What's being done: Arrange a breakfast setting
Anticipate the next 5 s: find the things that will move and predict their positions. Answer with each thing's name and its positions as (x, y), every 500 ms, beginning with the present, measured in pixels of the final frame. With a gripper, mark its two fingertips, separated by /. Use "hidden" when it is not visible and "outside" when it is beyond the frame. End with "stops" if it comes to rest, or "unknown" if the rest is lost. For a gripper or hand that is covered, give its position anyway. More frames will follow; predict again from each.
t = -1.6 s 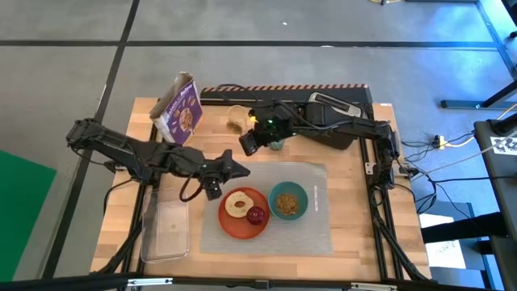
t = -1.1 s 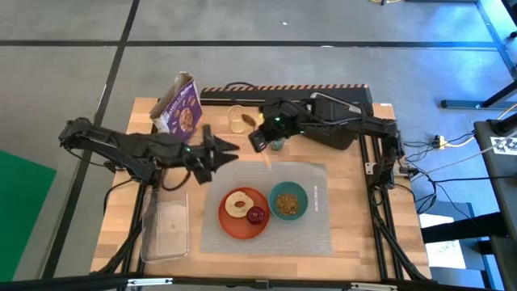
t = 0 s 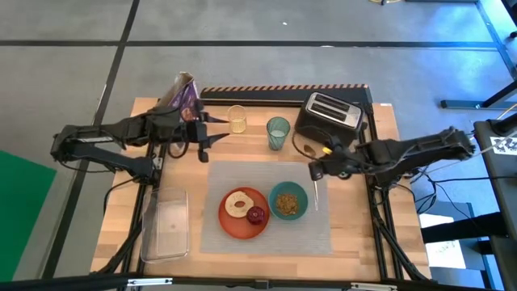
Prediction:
gold spoon: (313, 172) (313, 185) (313, 198) (314, 204) stops
robot's left gripper: (229, 122)/(230, 133) (234, 120)/(235, 131) (233, 113)/(234, 123) (233, 112)/(234, 122) (233, 114)/(234, 124) (231, 107)/(231, 112) (249, 111)/(250, 118) (272, 110)/(276, 117) (274, 118)/(278, 125) (275, 122)/(275, 123) (272, 120)/(272, 121)
robot's right gripper: (310, 165)/(310, 165) (311, 191)/(311, 191) (312, 196)/(312, 196) (311, 197)/(312, 198) (307, 189)/(315, 190) (307, 156)/(312, 152) (302, 132)/(305, 130) (305, 125)/(309, 123) (310, 119)/(315, 116) (313, 112)/(317, 111) (314, 105)/(318, 103)

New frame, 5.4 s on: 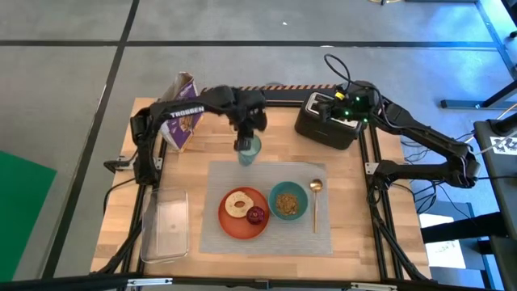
translucent green cup: (249, 150) (248, 167) stops
robot's left gripper: (252, 137)/(252, 137) (253, 155)/(252, 156) (254, 155)/(254, 158) (249, 128)/(249, 135) (225, 119)/(225, 120) (215, 158)/(215, 158) (207, 161)/(207, 161) (208, 166)/(208, 166) (209, 166)/(209, 166) (208, 168)/(208, 168) (202, 166)/(202, 166)
robot's right gripper: (313, 105)/(317, 103) (316, 113)/(320, 112) (311, 120)/(315, 117) (310, 122)/(312, 118) (331, 141)/(331, 141) (318, 152)/(318, 152) (336, 151)/(336, 151) (324, 159)/(324, 159) (326, 159)/(326, 159) (328, 163)/(328, 163) (329, 165)/(329, 165)

